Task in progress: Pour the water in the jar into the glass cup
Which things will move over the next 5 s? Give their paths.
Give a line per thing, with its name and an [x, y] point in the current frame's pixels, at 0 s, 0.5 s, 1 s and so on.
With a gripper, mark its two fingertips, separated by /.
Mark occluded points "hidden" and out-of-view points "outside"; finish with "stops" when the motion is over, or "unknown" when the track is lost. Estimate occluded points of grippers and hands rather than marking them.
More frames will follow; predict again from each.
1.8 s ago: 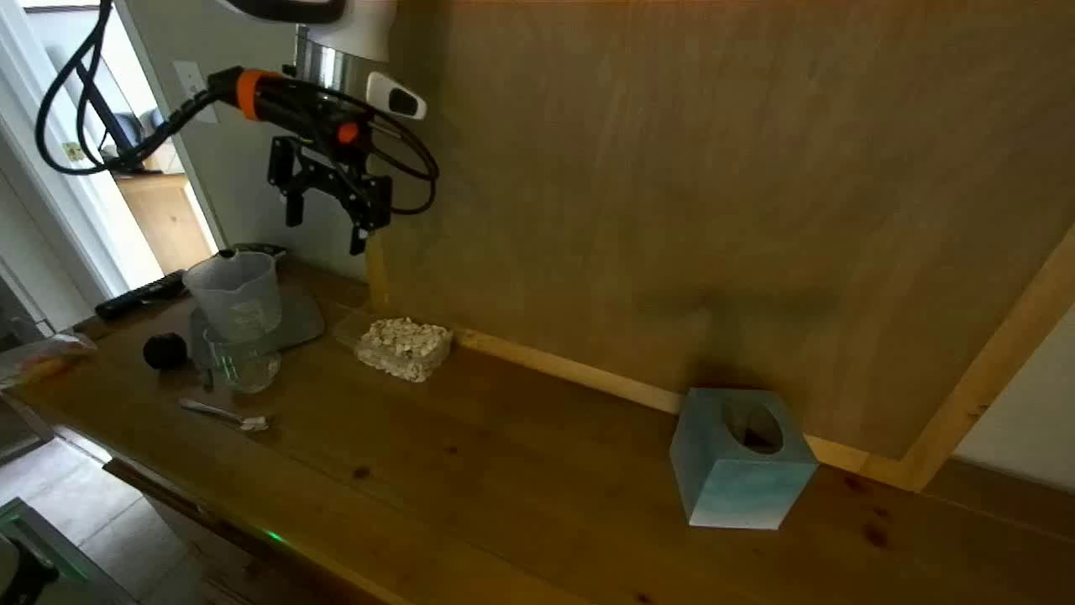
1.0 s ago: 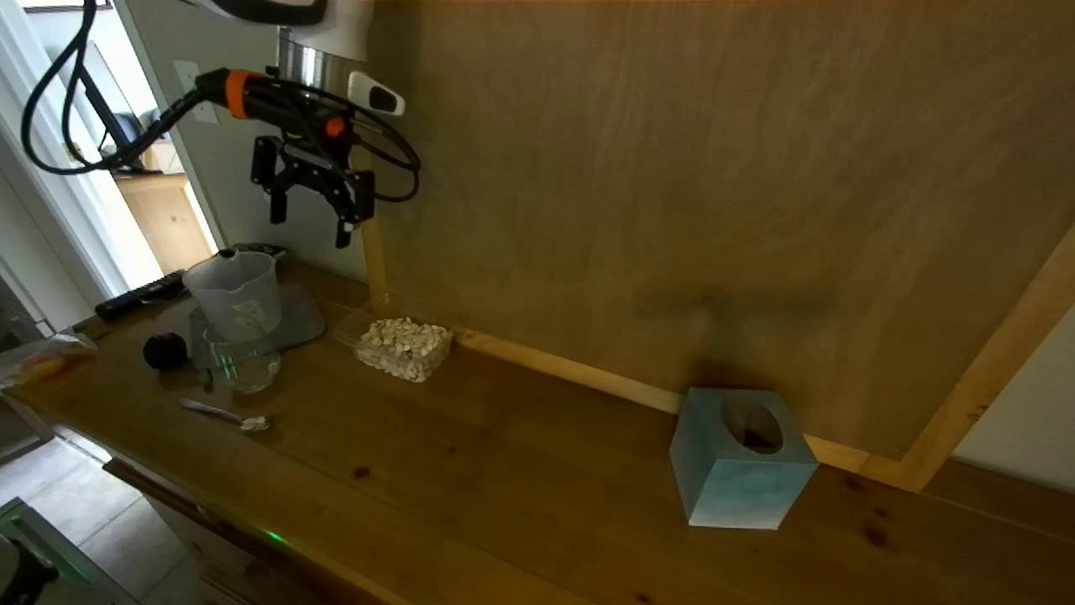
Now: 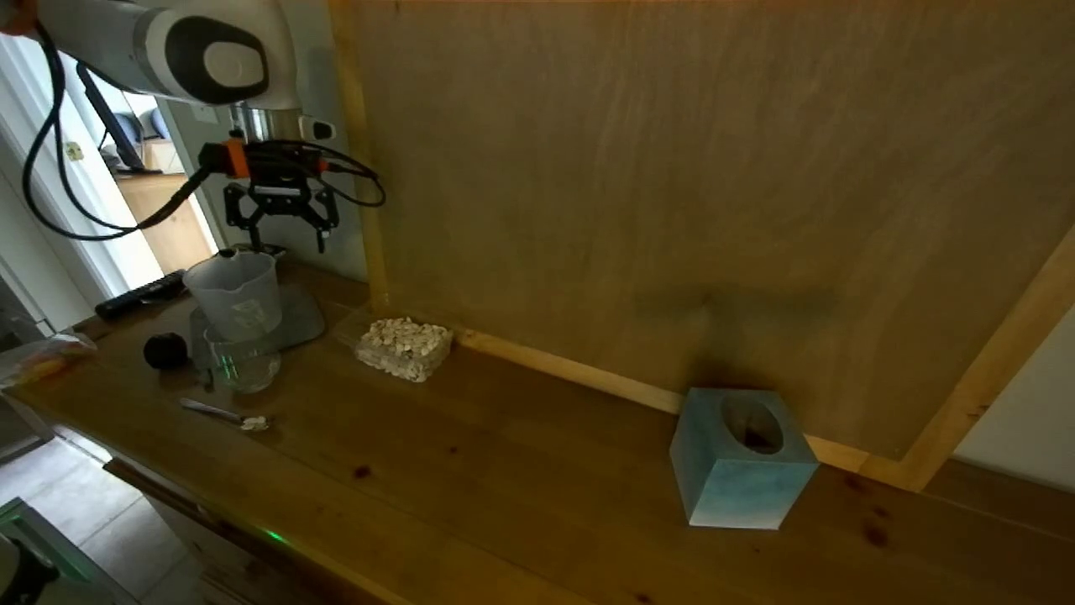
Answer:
gripper: [321, 252]/[263, 252] [312, 260]/[253, 258] [287, 260]/[227, 259] [287, 259]/[230, 262] [295, 261]/[239, 266] [301, 267]/[246, 272] [294, 274]/[262, 278] [282, 277]/[279, 278] [281, 274]/[279, 274] [275, 260]/[273, 260] [273, 250]/[271, 251]

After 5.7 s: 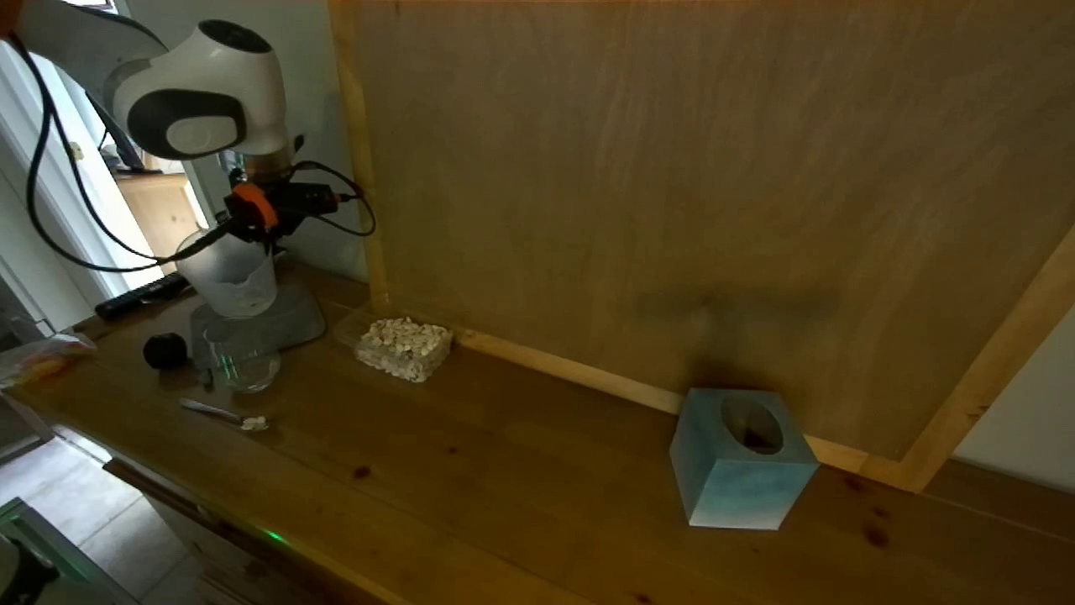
translucent plastic measuring jug: [228, 272] [226, 268] [223, 264] [220, 259] [213, 255] [207, 255] [199, 255] [194, 253] stops
gripper: [272, 253]/[270, 254] [264, 251]/[262, 252] [268, 251]/[265, 251] [269, 248]/[267, 248] [265, 248]/[263, 248] [260, 256]/[258, 257] [254, 247]/[252, 247] [246, 246]/[243, 247] stops

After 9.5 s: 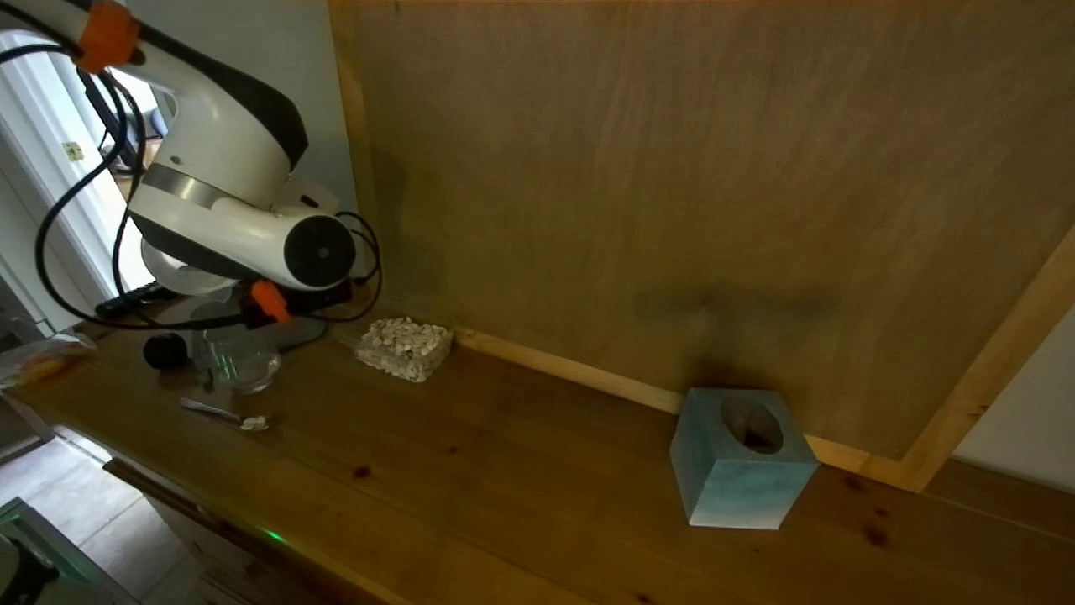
translucent plastic measuring jug: [193, 249] [195, 246] [191, 246] [188, 254] [199, 266] [219, 284] [229, 291] [239, 298] stops
gripper: [246, 238]/[243, 239] [250, 241]/[247, 241] [249, 247]/[247, 247] [242, 255]/[240, 255] [253, 266]/[251, 266] [269, 283]/[266, 282] [282, 288]/[280, 288] [288, 292]/[286, 291] [301, 293]/[276, 290] [307, 274]/[254, 269] [300, 249]/[242, 248]

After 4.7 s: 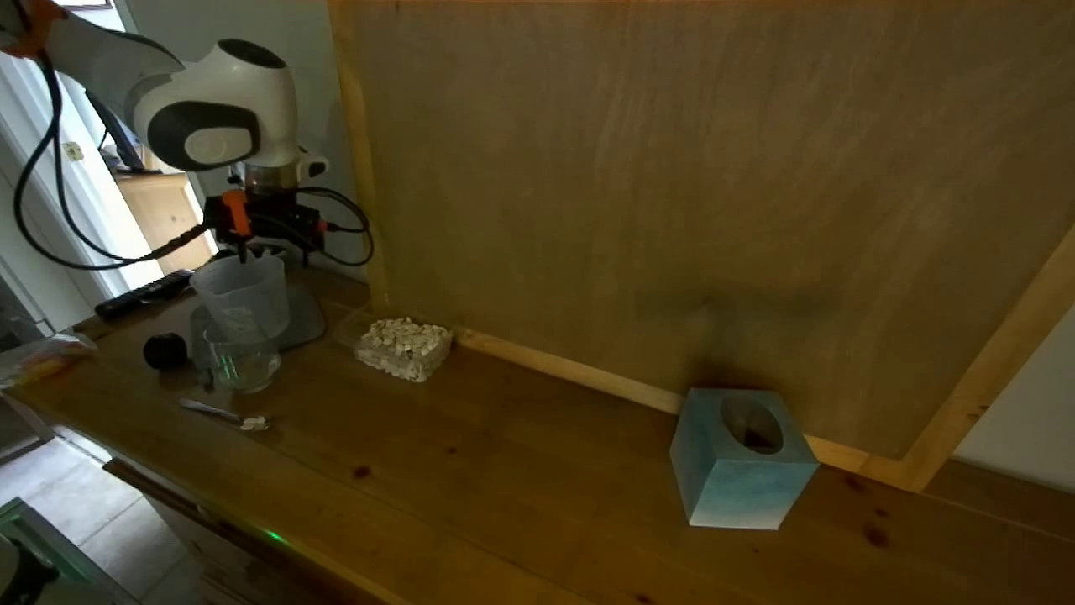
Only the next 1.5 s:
gripper: [305, 265]/[248, 261] [292, 245]/[233, 245] [259, 237]/[194, 238] [234, 248]/[166, 248]

